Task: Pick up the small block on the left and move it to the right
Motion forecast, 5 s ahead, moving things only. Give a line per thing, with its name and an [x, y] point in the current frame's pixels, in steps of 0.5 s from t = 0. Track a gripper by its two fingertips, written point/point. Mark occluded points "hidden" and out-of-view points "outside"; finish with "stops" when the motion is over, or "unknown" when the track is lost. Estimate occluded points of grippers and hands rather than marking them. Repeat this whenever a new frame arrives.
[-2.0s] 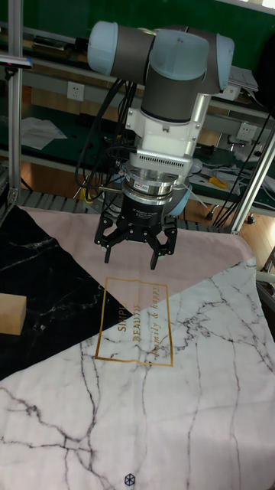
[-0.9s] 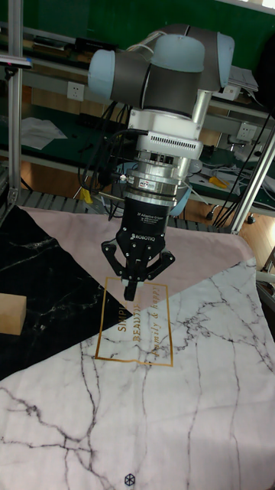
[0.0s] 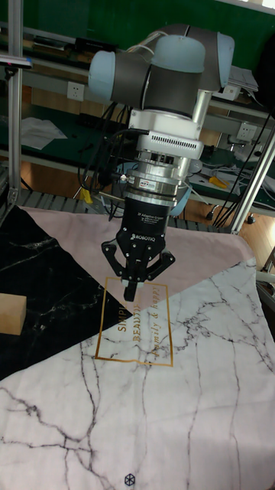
black two-finger gripper: [126, 300]/[131, 301] [127, 297]/[131, 298] [127, 293]/[132, 294] [126, 283]/[130, 284] [128, 281]/[132, 281] [134, 279]/[138, 279] [102, 294]/[106, 294] [51, 317]/[55, 317] [43, 322]/[47, 322] [36, 326]/[40, 327] [22, 324]/[36, 327]

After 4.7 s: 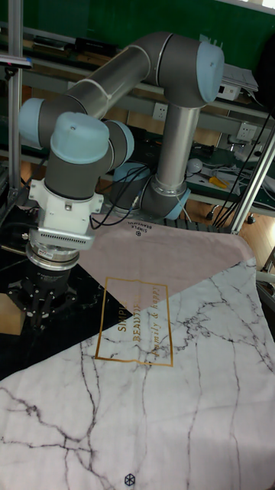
small wooden block: [9, 314] [9, 314] [9, 314] [9, 314] [11, 310] [17, 301] [23, 292] [43, 294] [86, 306] [93, 313] [89, 314]
black two-finger gripper: [33, 328]/[37, 329] [15, 322]/[35, 325] [0, 316]/[33, 322] [0, 318]/[28, 323] [1, 315]/[27, 320] [4, 305]/[35, 309] [7, 294]/[42, 298] [26, 296]/[62, 299] [68, 312]/[104, 314] [74, 319]/[110, 321] [71, 323]/[107, 320]

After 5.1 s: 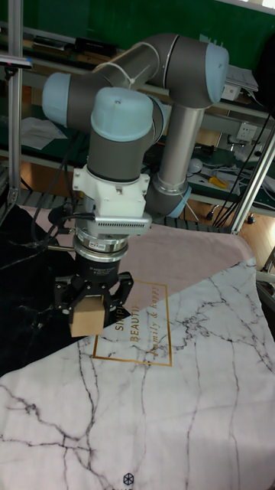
small wooden block: [88, 314] [82, 316] [129, 317] [178, 327] [204, 339] [202, 345] [201, 347] [200, 349] [198, 353] stops
black two-finger gripper: [70, 323]/[107, 320] [65, 326]/[102, 322] [112, 325]/[147, 324] [162, 332]/[196, 335] [188, 342]/[220, 349] [186, 347]/[218, 355] [185, 349]/[216, 357] [183, 349]/[219, 356] [183, 347]/[223, 354] [189, 347]/[214, 351] [195, 346]/[205, 349]

